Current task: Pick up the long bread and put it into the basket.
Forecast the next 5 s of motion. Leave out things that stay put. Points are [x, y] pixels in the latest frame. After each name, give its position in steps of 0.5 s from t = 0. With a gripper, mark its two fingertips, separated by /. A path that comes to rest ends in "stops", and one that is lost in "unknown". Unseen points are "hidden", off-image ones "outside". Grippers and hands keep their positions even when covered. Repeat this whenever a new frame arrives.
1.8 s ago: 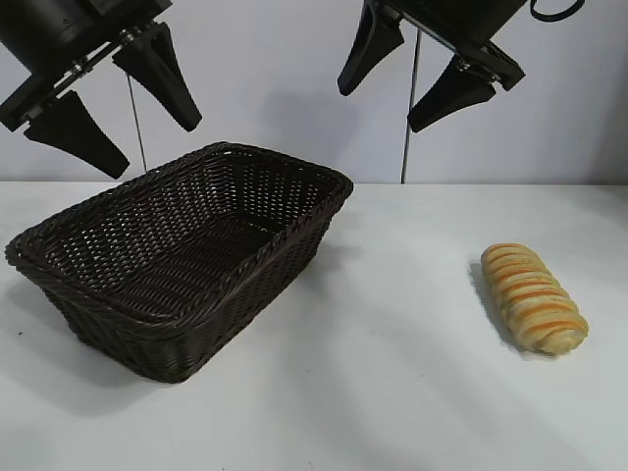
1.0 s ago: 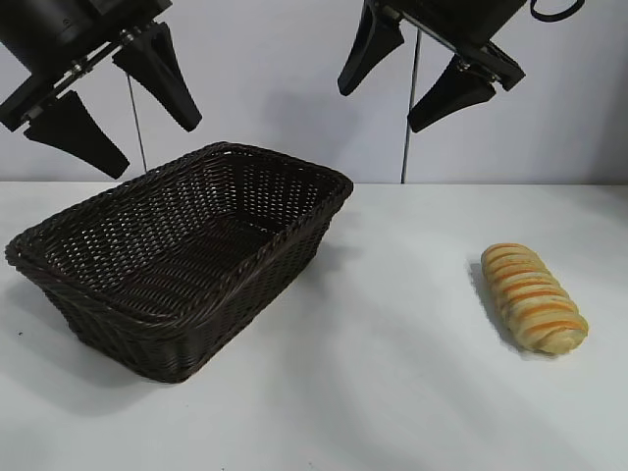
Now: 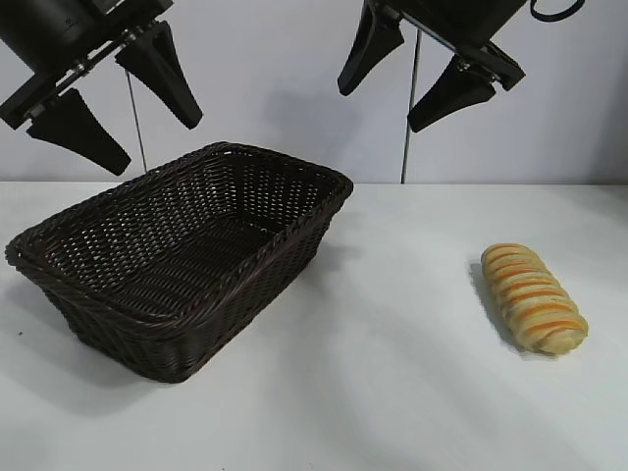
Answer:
left gripper: [125, 169]/[196, 122] [83, 148]/[164, 100] [38, 145]/[129, 98] [4, 191]/[101, 139] [0, 225]/[94, 160] [0, 234]/[72, 168] [0, 267]/[95, 197] [7, 295]/[103, 222] [18, 319]/[106, 243] [40, 331]/[108, 263] [73, 327]/[100, 289]

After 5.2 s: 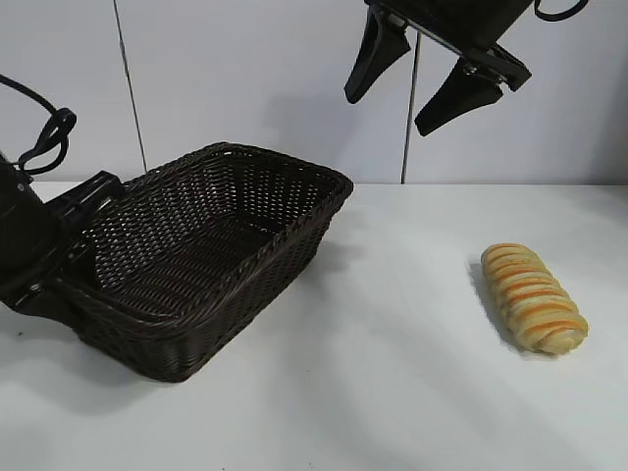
dark wicker basket: [182, 257] [210, 244] [237, 231] [264, 218] [273, 227] [272, 254] [272, 265] stops
left gripper: [83, 326]/[97, 297] [96, 302]/[109, 280] [109, 278]/[121, 263] [121, 247]/[135, 236] [133, 232]/[151, 224] [141, 249]/[159, 242] [136, 249]/[164, 240] [125, 232]/[169, 219] [115, 216]/[175, 198] [119, 201]/[185, 174] [133, 187]/[198, 148]

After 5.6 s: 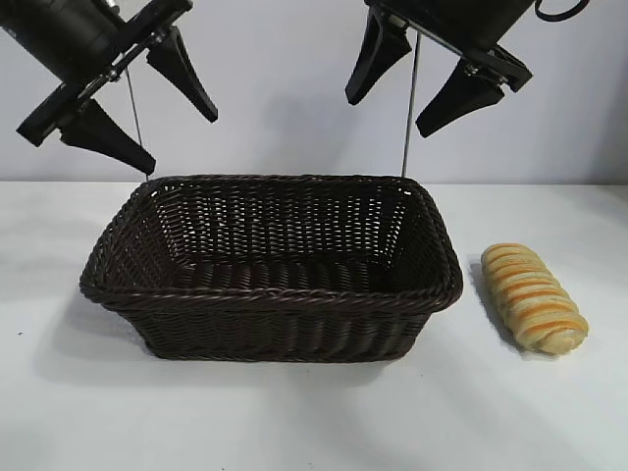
long striped bread: [534, 298] [534, 298] [534, 298] [534, 298] [534, 298] [534, 298] [536, 298] [535, 285] [522, 219] [504, 160] [412, 165]
left gripper: [150, 170]/[214, 118] [157, 167]/[220, 116] [163, 164]/[226, 115] stops
right gripper: [351, 100]/[421, 132] [369, 104]/[439, 137] [387, 107]/[457, 142] [465, 130]/[542, 157] [500, 160]/[585, 177] [494, 215]/[573, 229] [506, 257]/[561, 260] [514, 278]/[549, 273] [505, 213]/[539, 206] [488, 154]/[520, 148] [393, 162]/[427, 153]

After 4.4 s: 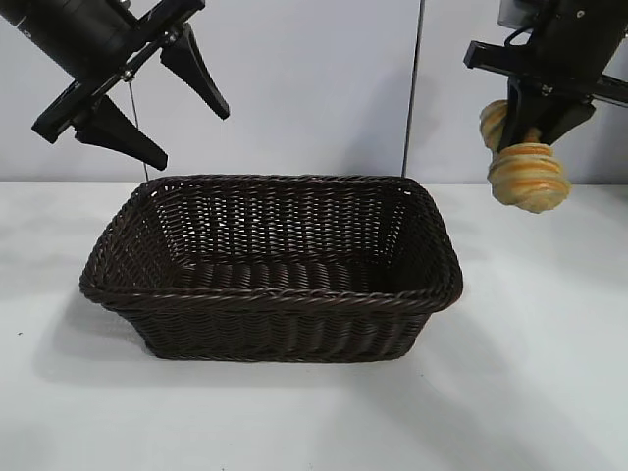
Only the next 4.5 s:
long striped bread: [523, 159] [430, 164] [338, 170] [329, 204] [338, 226] [333, 235] stops
right gripper: [507, 152]/[539, 147] [412, 160]/[446, 152] [317, 168]/[353, 157] [306, 199]/[344, 191] [286, 205]/[353, 208] [283, 203]/[364, 207] [301, 151]/[380, 172] [319, 99]/[396, 138] stops

